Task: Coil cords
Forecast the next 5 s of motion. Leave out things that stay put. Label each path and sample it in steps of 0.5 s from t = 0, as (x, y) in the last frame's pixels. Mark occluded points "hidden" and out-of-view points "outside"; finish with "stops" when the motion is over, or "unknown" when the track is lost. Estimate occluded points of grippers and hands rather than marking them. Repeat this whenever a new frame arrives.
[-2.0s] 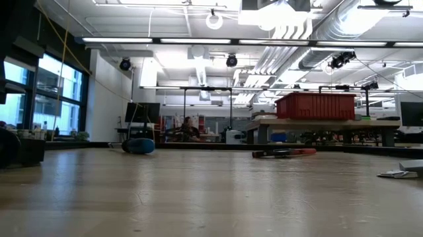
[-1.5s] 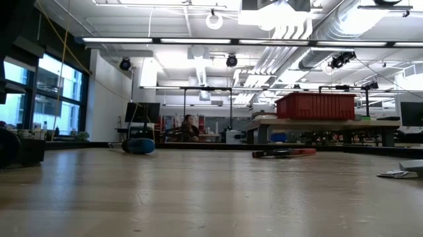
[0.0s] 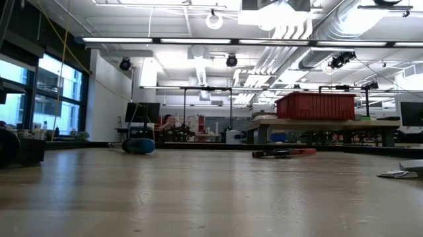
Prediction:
thin black cord: hidden hidden hidden hidden hidden hidden hidden (180, 11) (188, 6) (184, 8) (181, 10)

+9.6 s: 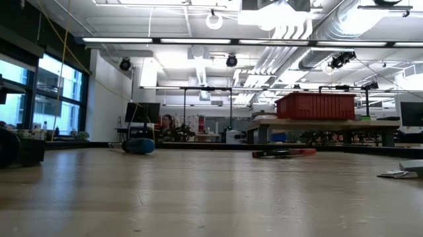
thin black cord: hidden hidden (183, 7) (187, 15) hidden hidden hidden hidden hidden hidden hidden

